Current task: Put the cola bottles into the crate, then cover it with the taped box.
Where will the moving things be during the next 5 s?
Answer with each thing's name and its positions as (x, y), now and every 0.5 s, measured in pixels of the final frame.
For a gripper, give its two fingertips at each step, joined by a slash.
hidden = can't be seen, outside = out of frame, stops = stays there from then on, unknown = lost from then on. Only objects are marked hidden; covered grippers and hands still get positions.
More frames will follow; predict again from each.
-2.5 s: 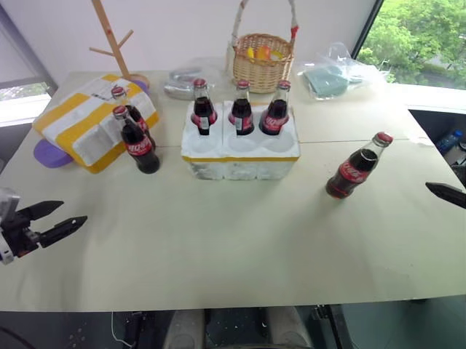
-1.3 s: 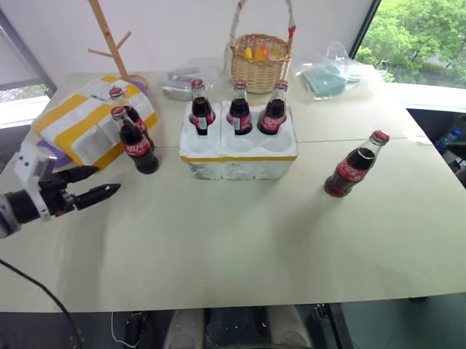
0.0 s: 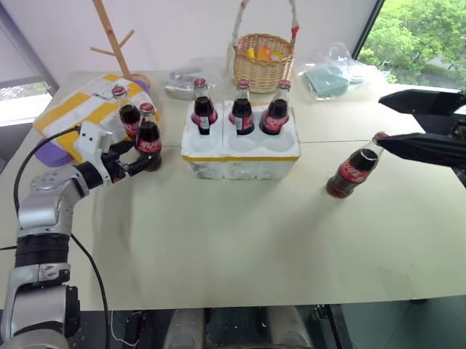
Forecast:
glass cola bottle: (149, 140) (140, 141) (138, 141) (138, 141) (142, 145) (168, 135) (226, 98) (248, 114) (243, 135) stops
left gripper: (135, 142)/(155, 159) (128, 144)/(148, 160) (125, 140)/(145, 155) (136, 135)/(156, 149) (145, 143)/(160, 152) (173, 135)/(187, 147) (234, 101)/(244, 118) (253, 113)/(262, 131) (253, 113)/(263, 140) (195, 95)/(217, 121) (130, 112)/(153, 128)
right gripper: (376, 142)/(378, 100) (375, 136)/(379, 97) (372, 136)/(377, 98) (368, 141)/(372, 103) (365, 144)/(370, 107) (363, 145)/(370, 110) (358, 148)/(368, 115) (359, 151)/(371, 119) (354, 152)/(366, 119) (356, 150)/(368, 117) (352, 148)/(363, 113)

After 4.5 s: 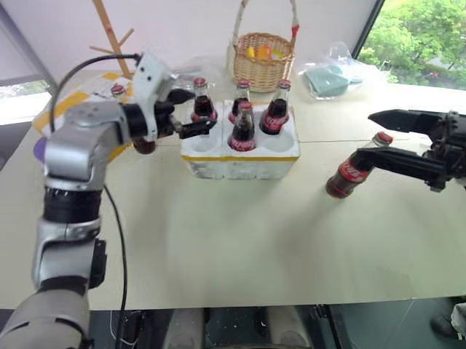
glass cola bottle: (134, 121) (134, 121) (137, 120) (145, 118) (156, 92) (173, 94) (191, 97) (202, 119) (203, 134) stops
left gripper: (195, 95)/(217, 121) (130, 112)/(153, 128) (135, 113)/(156, 126) (145, 110)/(163, 121) (160, 84)/(176, 94) (181, 88)/(195, 101) (202, 92)/(215, 108) (209, 116)/(221, 132) (197, 103)/(215, 126) (207, 117)/(218, 145) (226, 140)/(229, 173)
right gripper: (356, 150)/(368, 117) (352, 148)/(363, 113) (351, 146)/(363, 111) (352, 144)/(365, 110) (353, 142)/(367, 109) (352, 144)/(368, 112) (351, 146)/(368, 114) (352, 147)/(367, 115) (351, 148)/(367, 116) (359, 164)/(382, 146) (363, 179)/(394, 176)

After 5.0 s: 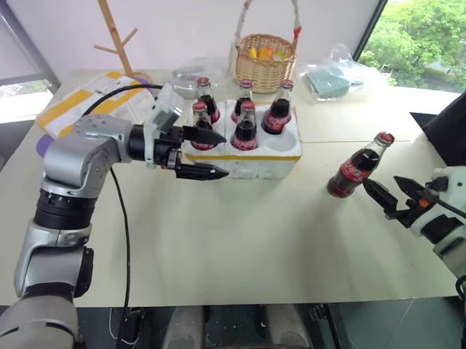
glass cola bottle: (357, 168) (357, 168) (362, 165) (362, 140) (296, 110) (282, 132) stops
left gripper: (226, 140)/(229, 173) (226, 137)/(230, 171) (226, 134)/(232, 168) (226, 132)/(232, 166) (223, 132)/(231, 164) (217, 128)/(227, 161) (208, 136)/(218, 167) (150, 136)/(161, 164) (92, 135)/(104, 161) (47, 135)/(60, 156) (55, 132)/(62, 144)
right gripper: (363, 179)/(394, 176) (347, 171)/(375, 169) (338, 165)/(360, 163) (334, 144)/(358, 141) (270, 119)/(293, 112) (263, 133)/(288, 116) (307, 141)/(328, 119) (320, 141)/(339, 114) (334, 141)/(351, 110) (348, 137)/(363, 104) (355, 139)/(371, 106)

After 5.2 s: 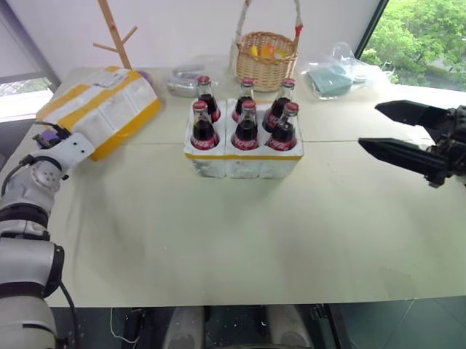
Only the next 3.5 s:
white foam box with yellow tape: (100, 112) (103, 88) (145, 37) (223, 27) (248, 66) (246, 94) (245, 109) (245, 109)
left gripper: (58, 131)/(63, 140) (53, 98)/(58, 107) (73, 31)/(77, 41) (130, 17)/(132, 29) (165, 54)/(165, 68) (172, 82)/(172, 106) (160, 118)/(168, 152) (138, 137)/(151, 159)
right gripper: (358, 140)/(374, 107) (367, 148)/(384, 115) (370, 155)/(387, 124) (364, 158)/(381, 128) (359, 157)/(377, 128) stops

